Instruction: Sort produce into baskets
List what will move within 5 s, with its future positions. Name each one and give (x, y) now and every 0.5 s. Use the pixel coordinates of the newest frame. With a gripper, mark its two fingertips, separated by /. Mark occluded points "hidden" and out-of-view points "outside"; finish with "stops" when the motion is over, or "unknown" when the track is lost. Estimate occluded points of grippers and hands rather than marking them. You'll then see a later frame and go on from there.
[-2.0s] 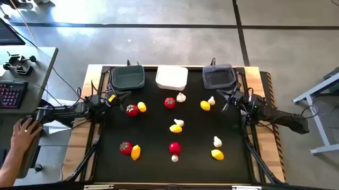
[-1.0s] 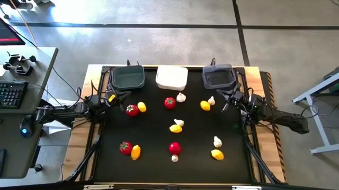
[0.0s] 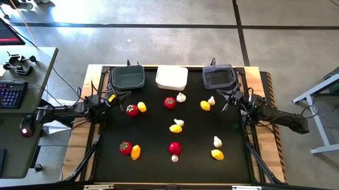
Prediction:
right gripper: (222, 112)/(216, 90) (222, 112)/(216, 90) (222, 111)/(216, 90) (227, 109)/(223, 87) (220, 111)/(211, 90) (207, 110)/(197, 93) (197, 110)/(188, 98) (193, 109)/(181, 96) (190, 108)/(181, 94) stops

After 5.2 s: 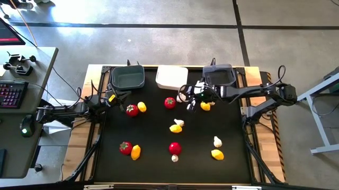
white garlic bulb: (181, 98) (181, 98) (181, 98) (180, 96) (180, 83) (180, 76) stops
right gripper: (189, 110)/(181, 93) (184, 109)/(179, 93) (181, 105)/(179, 94) (182, 102)/(178, 93) (181, 90)/(178, 80) (180, 82)/(179, 72) stops

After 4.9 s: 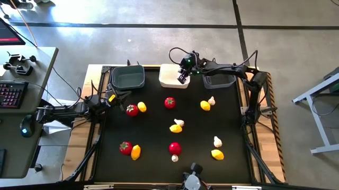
left gripper: (123, 111)/(131, 92) (123, 111)/(131, 92) (123, 111)/(131, 92) (123, 111)/(131, 92) (123, 111)/(131, 92) (123, 111)/(131, 92) (123, 110)/(131, 91) (123, 111)/(132, 92) (122, 116)/(138, 101) (123, 122)/(141, 108) (125, 123)/(137, 106)
right gripper: (182, 81)/(180, 72) (181, 81)/(180, 72) (181, 81)/(180, 72) (180, 84)/(178, 73) (178, 91)/(175, 78) (176, 97)/(171, 83) (185, 104)/(177, 89) (191, 109)/(181, 93) stops

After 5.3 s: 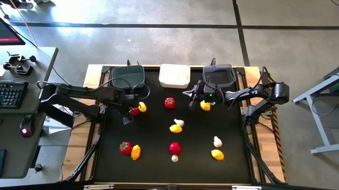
red tomato: (133, 110) (133, 110) (131, 110) (130, 104) (125, 88) (123, 80) (123, 80) (122, 81) (122, 77) stops
left gripper: (127, 123)/(135, 105) (129, 120)/(133, 104) (129, 117)/(132, 104) (129, 110)/(131, 99) (127, 93)/(125, 82) (127, 84)/(121, 74) (128, 84)/(120, 75) (127, 85)/(119, 75) (127, 82)/(119, 73) stops

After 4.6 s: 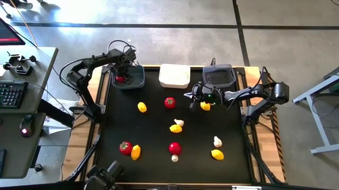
red tomato: (121, 77) (121, 76) (122, 76) (123, 77) (123, 77) (125, 78) (128, 79) (131, 81) (133, 81) (129, 82) (128, 82)
left gripper: (127, 81)/(118, 72) (126, 81)/(117, 71) (127, 82)/(119, 72) (129, 83)/(120, 73) (129, 84)/(118, 72) (133, 84)/(119, 71) (138, 83)/(124, 71) (145, 87)/(134, 76) (152, 94)/(148, 85) (152, 101)/(151, 94) (147, 106)/(154, 100)
right gripper: (192, 110)/(183, 94) (192, 110)/(183, 94) (192, 110)/(183, 94) (192, 110)/(183, 94) (192, 110)/(183, 94) (191, 110)/(183, 95) (191, 110)/(182, 95) (187, 108)/(182, 96) (180, 106)/(182, 98) (179, 111)/(181, 104) (189, 121)/(184, 108)

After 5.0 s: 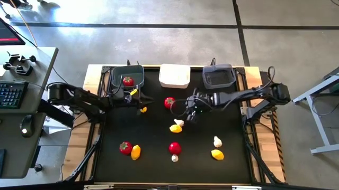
yellow lemon: hidden (206, 106) (206, 107) (201, 99) (209, 78) (210, 74) (212, 72) (210, 71) (208, 74) (206, 75) (205, 75)
left gripper: (147, 107)/(155, 100) (136, 119)/(154, 106) (133, 117)/(152, 105) (130, 115)/(148, 100) (130, 114)/(146, 98) stops
right gripper: (191, 122)/(185, 108) (198, 111)/(208, 100) (200, 111)/(209, 103) (195, 102)/(204, 95) (203, 79)/(213, 75) (205, 74)/(215, 71) (206, 70)/(217, 70) (204, 70)/(215, 70) (202, 72)/(214, 72) (200, 72)/(215, 72) (200, 77)/(217, 77)

